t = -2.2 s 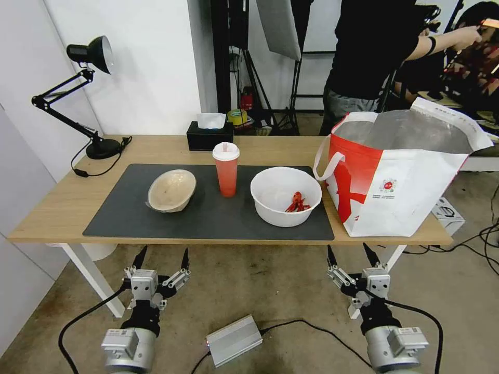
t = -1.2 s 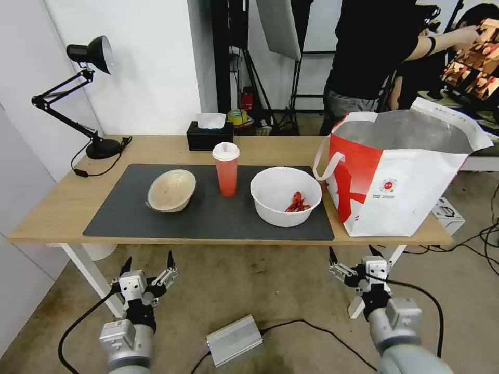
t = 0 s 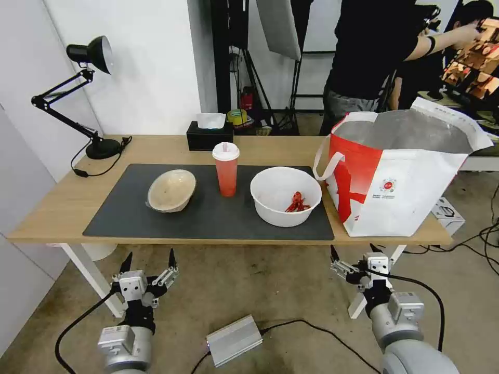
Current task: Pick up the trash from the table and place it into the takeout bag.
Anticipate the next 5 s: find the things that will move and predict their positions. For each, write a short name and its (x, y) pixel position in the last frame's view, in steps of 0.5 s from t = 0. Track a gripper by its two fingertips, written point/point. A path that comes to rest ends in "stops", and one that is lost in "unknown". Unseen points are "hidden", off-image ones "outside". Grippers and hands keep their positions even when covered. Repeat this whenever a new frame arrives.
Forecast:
robot's left gripper: (130, 256)/(173, 251) (131, 247)/(175, 247) (128, 248)/(172, 248) (128, 249)/(172, 248) (128, 250)/(172, 249) (126, 250)/(170, 249) (125, 251)/(169, 249) (126, 251)/(170, 250) (124, 251)/(168, 249) (120, 250)/(164, 248) (117, 249)/(161, 247)
robot's right gripper: (372, 246)/(332, 247) (373, 245)/(332, 246) (361, 239)/(321, 242) (346, 216)/(305, 227) (339, 169)/(301, 193) (312, 159)/(284, 185) (300, 173)/(279, 200) (309, 177)/(290, 204) (302, 176)/(284, 201) (290, 178)/(272, 200) (284, 182)/(266, 204)

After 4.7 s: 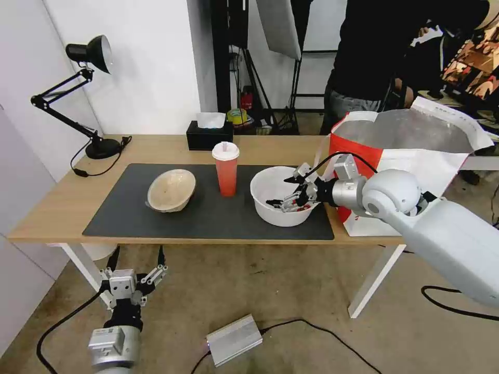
robot's left gripper: (118, 250)/(162, 248) (116, 249)/(161, 247) (113, 249)/(159, 247) (112, 249)/(158, 246) (112, 249)/(157, 246) (110, 248)/(156, 245) stops
robot's right gripper: (286, 180)/(268, 202) (284, 184)/(265, 205) (284, 186)/(266, 206) (284, 188)/(265, 207) (282, 189)/(264, 208) (281, 191)/(262, 209) (281, 192)/(262, 210) (276, 194)/(257, 211) (272, 194)/(254, 211) (273, 195)/(254, 211) (269, 198)/(256, 210)

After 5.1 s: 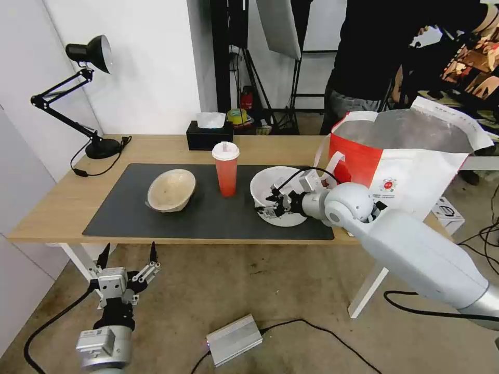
white plastic bowl with crayfish scraps: (285, 196) (285, 196) (285, 195) (282, 194) (278, 193) (280, 191) (281, 190) (278, 189) (267, 188) (256, 187) (257, 174)
robot's right gripper: (268, 198)/(256, 209) (265, 200)/(255, 209) (259, 202)/(253, 207) (256, 204)/(255, 205) (255, 203)/(255, 203) (259, 202)/(259, 202) (264, 196)/(264, 196) (253, 197)/(253, 198) (239, 198)/(239, 198) (229, 199)/(229, 199) (232, 185)/(232, 185)

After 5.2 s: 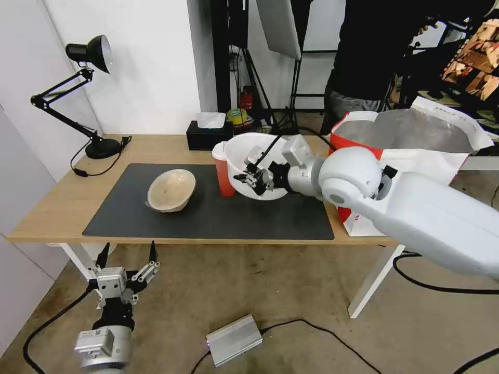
white plastic bowl with crayfish scraps: (260, 166) (266, 155) (276, 138) (295, 118) (314, 102) (334, 94) (354, 94) (367, 102) (378, 111) (387, 120) (393, 119)
robot's right gripper: (235, 178)/(235, 178) (241, 166)/(241, 167) (249, 150)/(249, 150) (267, 124)/(267, 125) (283, 104)/(282, 104) (304, 100)/(304, 100) (321, 98)/(321, 98) (339, 104)/(339, 104) (346, 117)/(346, 117) (354, 125)/(354, 126) (359, 125)/(359, 125)

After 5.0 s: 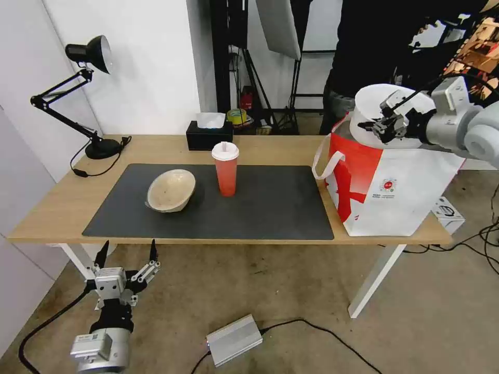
white plastic bowl with crayfish scraps: (393, 119) (397, 125) (397, 130) hidden hidden hidden hidden hidden hidden hidden hidden
robot's right gripper: (359, 125)/(359, 125) (365, 132)/(365, 132) (363, 137)/(363, 137) (362, 134)/(359, 137) (369, 122)/(351, 138) (378, 109)/(353, 131) (372, 85)/(341, 105) (347, 74)/(310, 90) (359, 107)/(317, 124) (388, 136)/(338, 151) (394, 172)/(345, 179)

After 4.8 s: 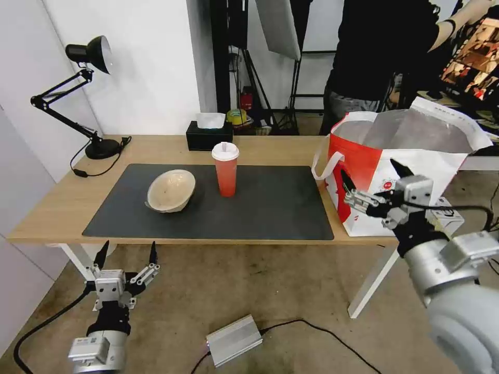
robot's right gripper: (392, 155)/(341, 167) (384, 192)/(336, 200) (381, 219)/(336, 224) (386, 239)/(341, 236) (378, 250)/(335, 246) (377, 250)/(335, 249) (377, 246)/(333, 247) (376, 246)/(333, 247) (375, 250)/(332, 249) (373, 253)/(331, 252) (370, 250)/(328, 250)

